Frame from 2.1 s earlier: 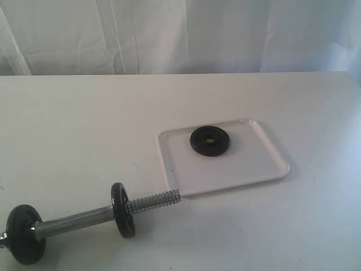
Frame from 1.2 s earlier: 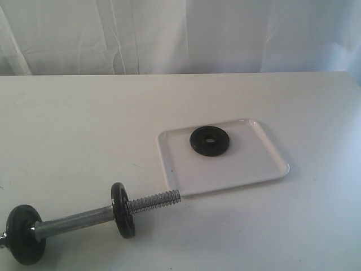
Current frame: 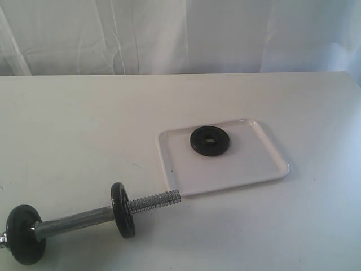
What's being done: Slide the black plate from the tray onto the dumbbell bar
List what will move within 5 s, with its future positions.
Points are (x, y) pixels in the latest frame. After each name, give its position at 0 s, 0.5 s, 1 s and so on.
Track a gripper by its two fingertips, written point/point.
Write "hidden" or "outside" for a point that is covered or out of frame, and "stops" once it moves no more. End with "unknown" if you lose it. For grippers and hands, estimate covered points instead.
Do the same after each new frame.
robot's left gripper: outside (37, 206)/(38, 208) (69, 200)/(75, 227) (80, 207)/(88, 244) (86, 226)/(89, 243) (87, 215)/(90, 233) (87, 212)/(90, 230) (87, 212)/(90, 229) (87, 212)/(90, 229) (89, 212)/(93, 229) (90, 212)/(94, 229)
robot's right gripper: outside outside outside outside outside outside outside outside (230, 90)/(230, 90) (227, 124)/(230, 122) (193, 128)/(233, 111)

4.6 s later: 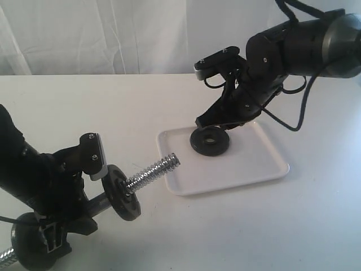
black weight plate: (209, 141) (211, 141) (212, 141) (214, 141) (215, 142) (218, 136) (223, 102) (229, 146) (207, 169) (198, 167) (191, 162)
robot's left gripper: (89, 212)/(93, 229) (90, 212)/(94, 229) (90, 213)/(95, 230) (91, 213)/(95, 230) (91, 213)/(95, 230) (91, 213)/(95, 230) (91, 213)/(95, 230) (93, 213)/(96, 230) (98, 215)/(99, 234) stops
robot's right gripper: (221, 128)/(233, 122) (192, 130)/(230, 114) (192, 143)/(230, 135) (195, 149)/(233, 139) (198, 152)/(233, 143) (199, 150)/(236, 142) (196, 97)/(240, 91) (208, 155)/(251, 157) (187, 162)/(214, 174) (176, 155)/(201, 177) (172, 147)/(197, 169)

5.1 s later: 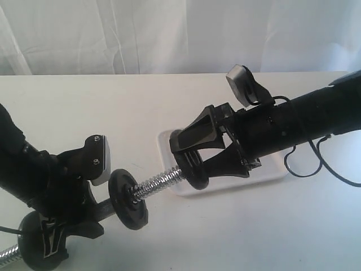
black weight plate: (190, 160) (191, 172) (178, 179) (163, 187) (147, 200) (141, 199) (143, 201) (144, 211) (149, 225) (163, 226) (194, 212)
dumbbell with chrome bar: (85, 219) (85, 219) (86, 220) (87, 221) (85, 224) (86, 221) (87, 221) (88, 228) (92, 236) (106, 234) (140, 220)
robot's left gripper: (98, 215)/(99, 234) (98, 214)/(99, 233) (98, 216)/(99, 235) (100, 215)/(102, 234) (98, 221)/(99, 240) (101, 215)/(103, 234) (100, 216)/(102, 235) (102, 222)/(102, 242) (104, 234)/(104, 253) (115, 236)/(114, 255) (144, 220)/(144, 241)
robot's right gripper: (171, 146)/(196, 170) (172, 158)/(198, 185) (154, 170)/(183, 194) (143, 176)/(173, 194) (127, 194)/(157, 211) (139, 175)/(167, 195) (175, 158)/(202, 187) (217, 150)/(222, 156) (226, 84)/(226, 85) (220, 91)/(220, 91) (220, 90)/(220, 90)

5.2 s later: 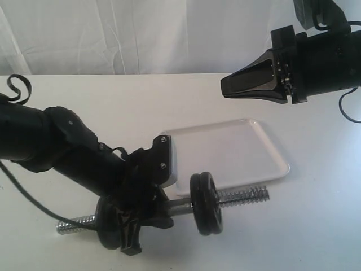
black weight plate: (210, 203) (273, 208) (289, 186) (289, 185) (291, 183) (291, 182) (288, 183) (285, 185) (281, 186) stops
dumbbell with chrome bar: (159, 212) (215, 207) (235, 193) (235, 192) (236, 191) (237, 190) (234, 191) (230, 193) (227, 194) stops
robot's left gripper: (168, 206)/(170, 226) (225, 200)/(228, 219) (245, 187)/(252, 203) (244, 186)/(253, 202) (246, 187)/(254, 203) (246, 187)/(254, 203) (240, 191)/(249, 205) (237, 191)/(246, 206) (233, 192)/(241, 208) (231, 193)/(239, 208) (230, 190)/(239, 210)

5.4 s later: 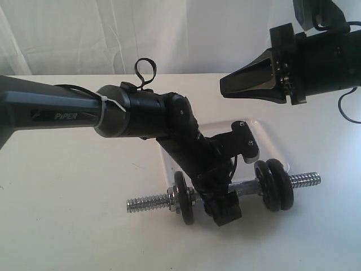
black weight plate: (279, 185) (278, 182) (275, 179) stops
robot's left gripper: (227, 185)/(241, 218) (204, 161)/(216, 193) (2, 101)/(5, 103) outside outside outside outside outside outside outside outside
robot's right gripper: (219, 90)/(219, 90) (220, 86)/(220, 86) (343, 80)/(343, 80) (359, 162)/(360, 162) (360, 163)/(360, 163) (360, 163)/(360, 163) outside outside outside outside outside

